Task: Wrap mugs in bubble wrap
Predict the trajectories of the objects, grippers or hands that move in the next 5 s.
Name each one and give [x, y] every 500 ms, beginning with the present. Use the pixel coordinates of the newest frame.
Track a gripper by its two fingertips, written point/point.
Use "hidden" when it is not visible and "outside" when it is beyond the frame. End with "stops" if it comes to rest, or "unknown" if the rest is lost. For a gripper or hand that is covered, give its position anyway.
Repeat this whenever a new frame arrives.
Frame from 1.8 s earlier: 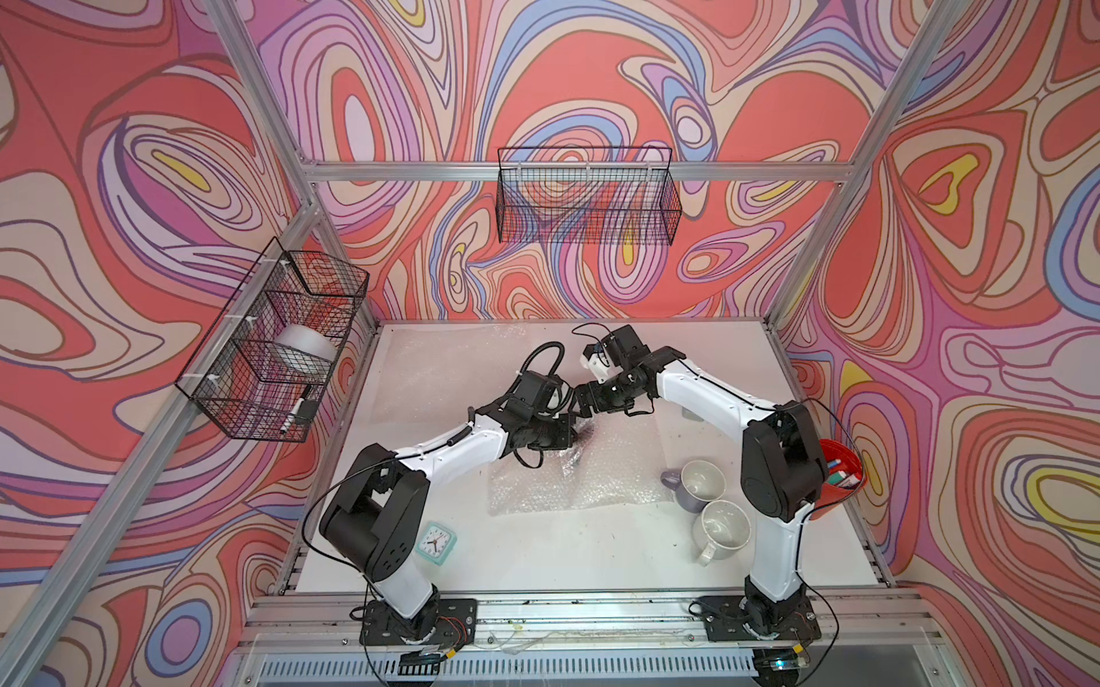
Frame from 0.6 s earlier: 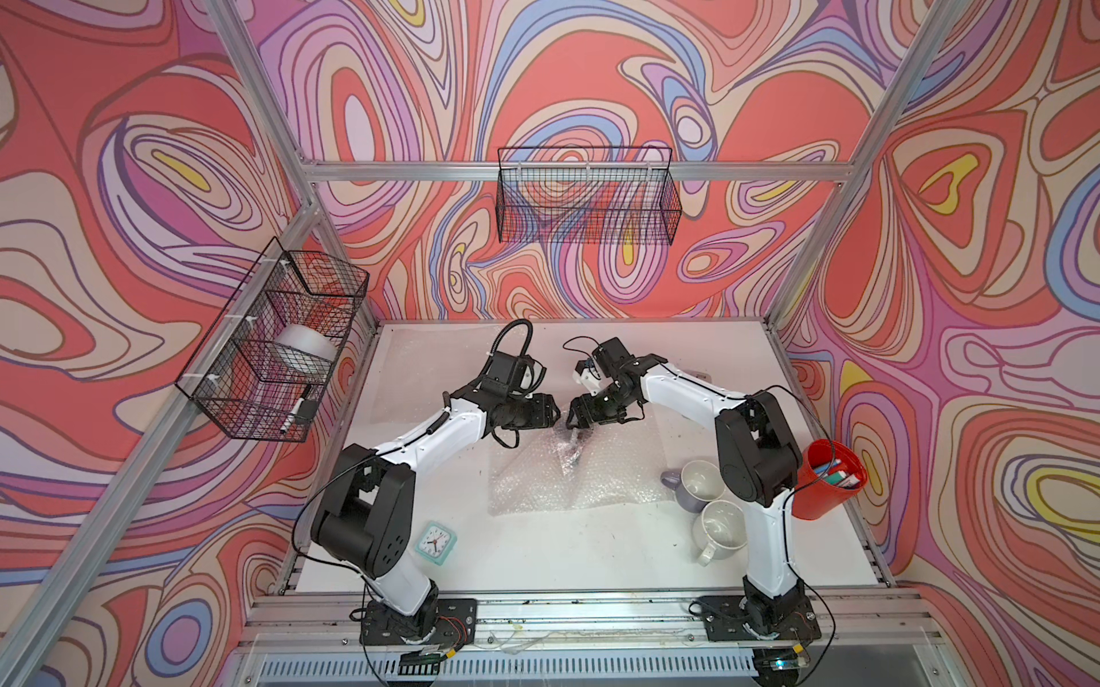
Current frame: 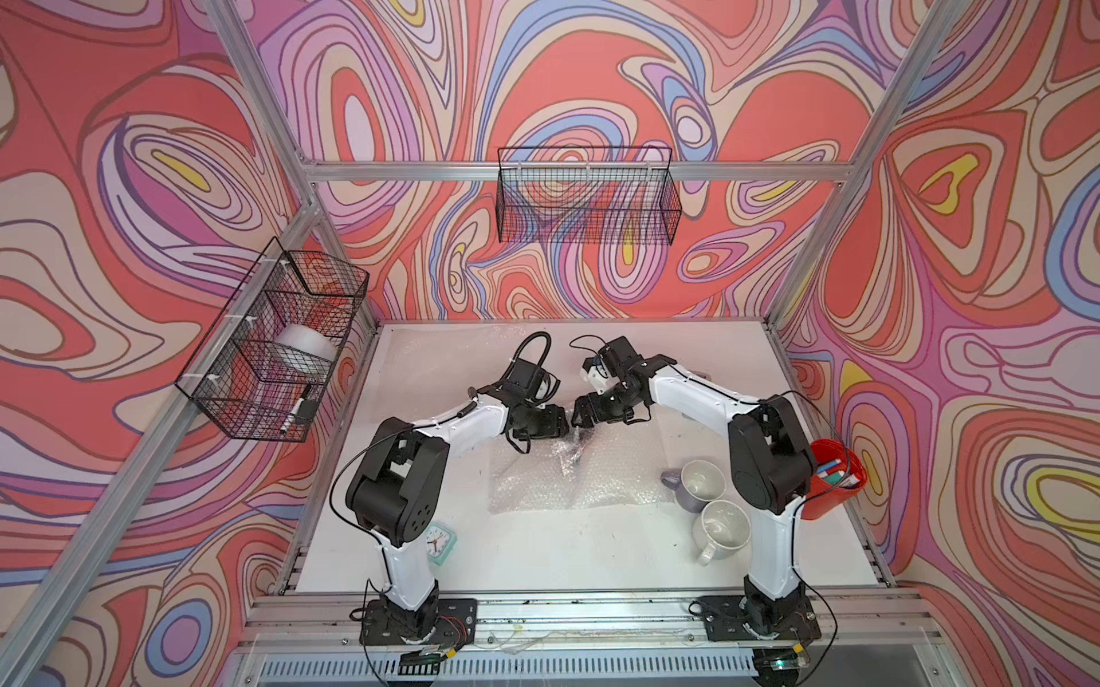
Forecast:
robot's left gripper: [545, 432]/[569, 430] [546, 434]/[569, 431] [521, 437]/[551, 432] [495, 484]/[523, 479] [493, 505]/[515, 501] [507, 497]/[508, 497] [533, 462]/[533, 462] [525, 468]/[536, 467] [529, 473]/[529, 473] [547, 449]/[547, 449] [571, 421]/[571, 421]

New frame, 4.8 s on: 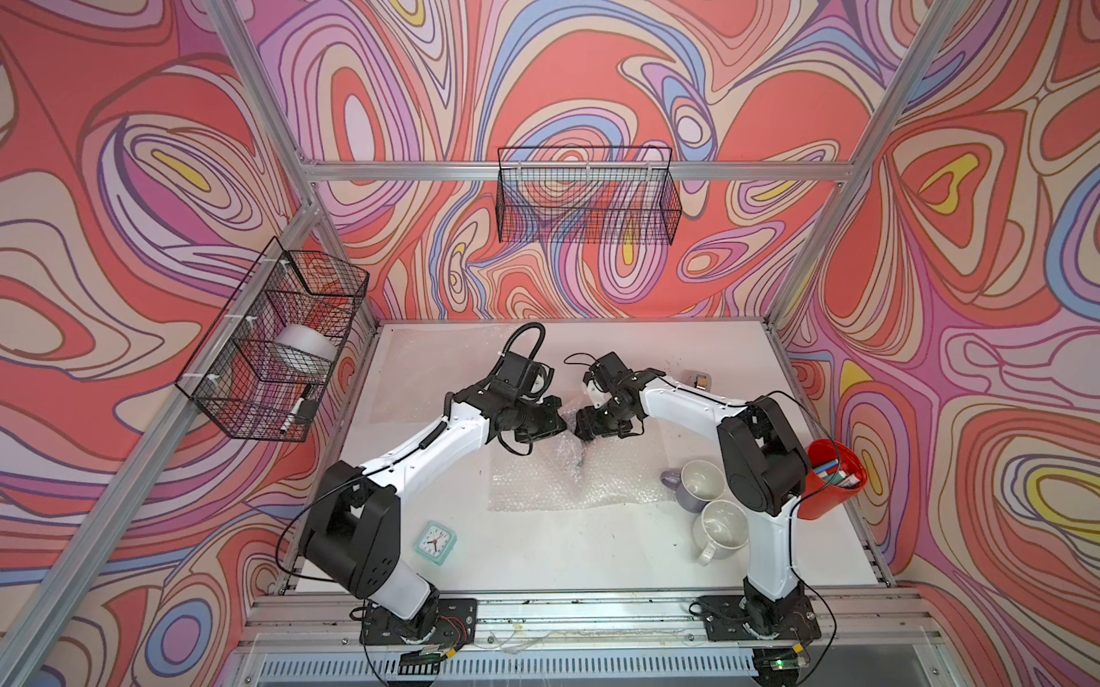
robot's right gripper: [577, 436]/[601, 433] [577, 435]/[600, 431] [591, 415]/[618, 412] [587, 412]/[605, 408] [600, 390]/[612, 388] [593, 408]/[609, 405] [587, 412]/[610, 407] [578, 417]/[601, 412] stops

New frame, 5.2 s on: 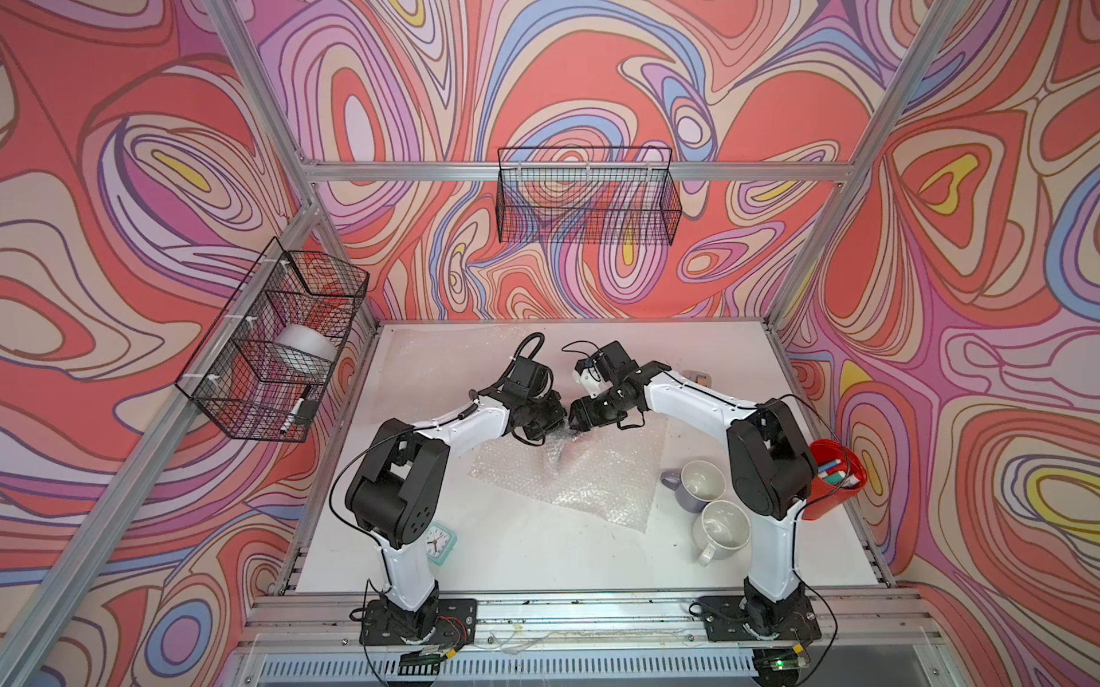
robot's left gripper: [567, 421]/[567, 421] [564, 420]/[565, 420] [552, 401]/[556, 398] [484, 430]/[519, 417] [475, 478]/[503, 469] [477, 474]/[489, 470] [476, 473]/[486, 470] [480, 462]/[480, 462] [528, 425]/[528, 425] [559, 420]/[559, 420] [563, 422]/[563, 422]

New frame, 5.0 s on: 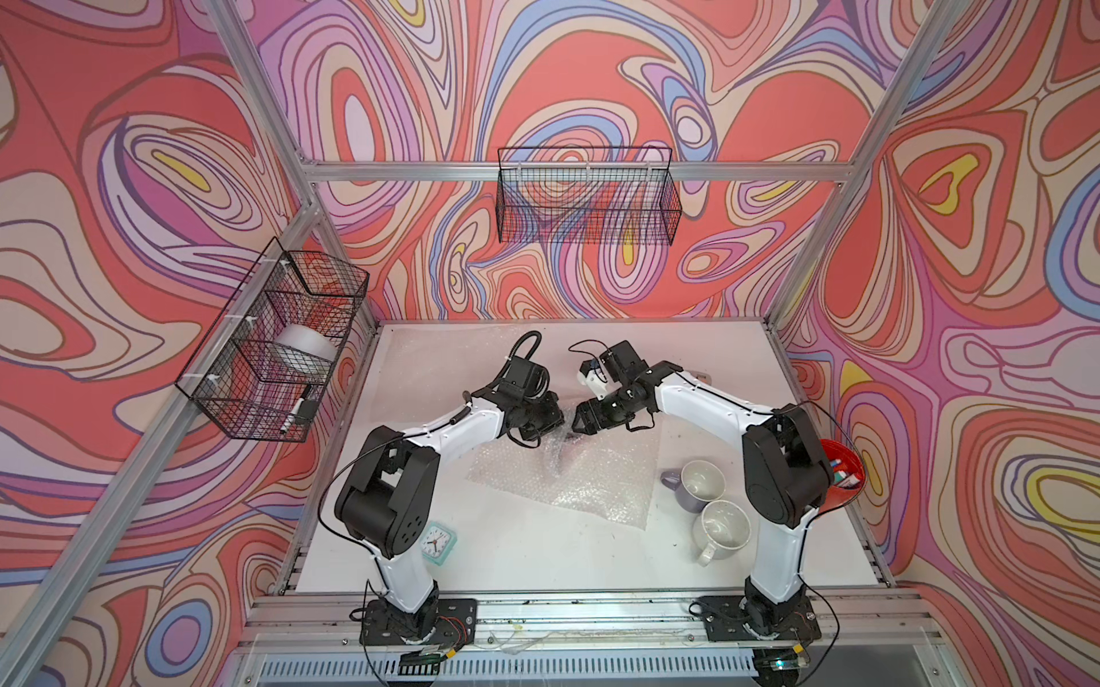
robot's left gripper: [563, 422]/[563, 422] [564, 422]/[564, 422] [565, 422]/[565, 422] [541, 391]/[555, 386] [530, 415]/[547, 416] [534, 423]/[554, 426] [533, 432]/[558, 431] [538, 438]/[560, 431] [550, 441]/[562, 431] stops
robot's right gripper: [574, 429]/[597, 422] [565, 427]/[590, 421] [561, 435]/[584, 432] [560, 435]/[582, 430] [561, 434]/[583, 429] [561, 434]/[583, 429] [564, 430]/[587, 425] [630, 384]/[650, 387] [702, 382]/[714, 391] [699, 392]/[707, 401] [693, 393]/[699, 401]

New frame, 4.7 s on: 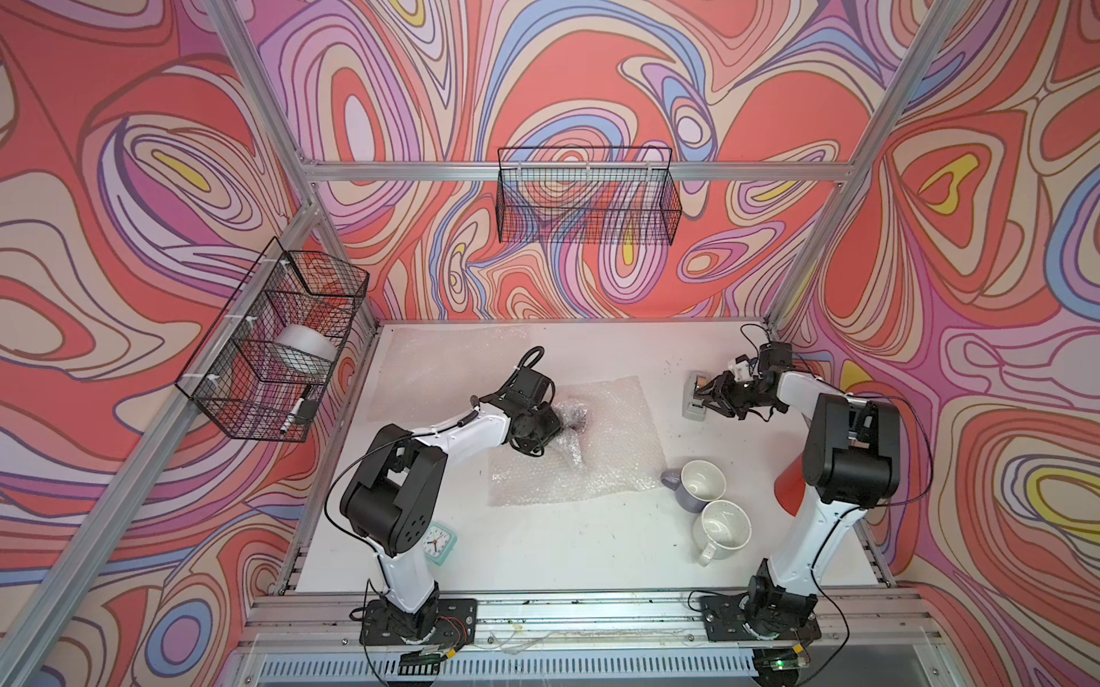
robot's right gripper: [696, 394]/[703, 403] [693, 393]/[696, 399] [696, 392]/[697, 393] [693, 409]/[693, 409] [696, 439]/[696, 439] [698, 439]/[698, 439] [703, 440]/[703, 440] [710, 435]/[711, 435] [660, 379]/[661, 379] [595, 391]/[596, 391] [570, 411]/[571, 411]

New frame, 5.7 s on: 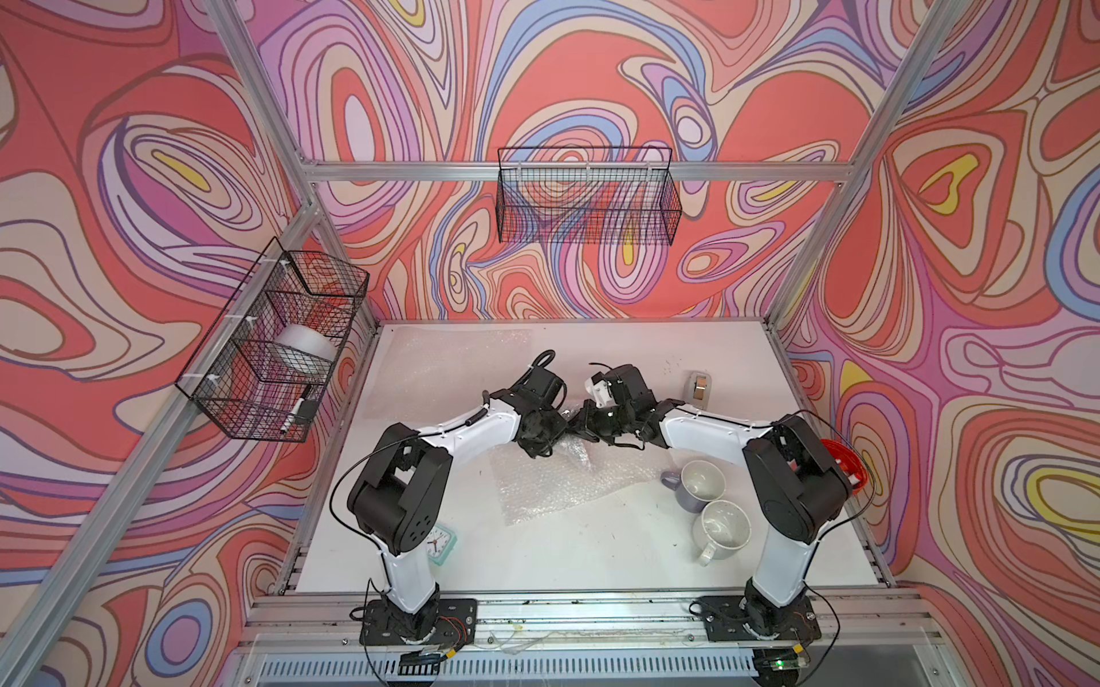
robot's right gripper: [563, 430]/[563, 430] [567, 429]/[568, 429] [567, 428]/[568, 428] [568, 418]/[582, 419] [567, 405]/[567, 405] [568, 407]/[569, 407] [568, 398]/[568, 398] [577, 394]/[577, 394] [566, 425]/[567, 425] [568, 431]/[568, 431] [593, 428]/[613, 425]

